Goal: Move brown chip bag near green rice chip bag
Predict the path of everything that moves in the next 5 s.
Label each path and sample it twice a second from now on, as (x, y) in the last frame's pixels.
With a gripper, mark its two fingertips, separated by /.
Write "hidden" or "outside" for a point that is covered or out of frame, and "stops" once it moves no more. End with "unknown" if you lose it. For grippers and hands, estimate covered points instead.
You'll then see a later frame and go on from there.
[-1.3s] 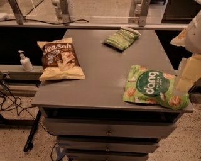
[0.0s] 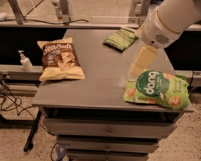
brown chip bag: (61, 60) (61, 60) (61, 60) (61, 60) (61, 60) (61, 60) (61, 60) (60, 59) (60, 59) (68, 55) (76, 50)
robot gripper: (131, 77)/(135, 33) (115, 71)/(124, 31) (99, 65)/(112, 29) (88, 65)/(107, 31) (69, 64)/(92, 33) (57, 65)/(80, 37) (53, 65)/(73, 40) (55, 64)/(69, 46) (56, 62)/(62, 54) (66, 56)/(70, 50) (75, 50)/(78, 45)

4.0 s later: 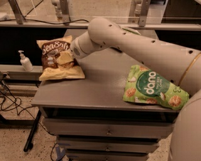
brown chip bag: (60, 59) (68, 55) (76, 50) (83, 48) (87, 54) (90, 62) (93, 69) (93, 72) (93, 74) (92, 76) (92, 76)
robot gripper: (56, 62)/(62, 54) (66, 56)/(70, 50) (75, 50)/(78, 45) (84, 46)/(85, 42) (89, 51)/(90, 47) (94, 58)/(94, 54) (97, 64)/(96, 60) (98, 67)/(97, 63) (98, 68)/(97, 64) (99, 72)/(95, 62) (105, 79)/(92, 52)

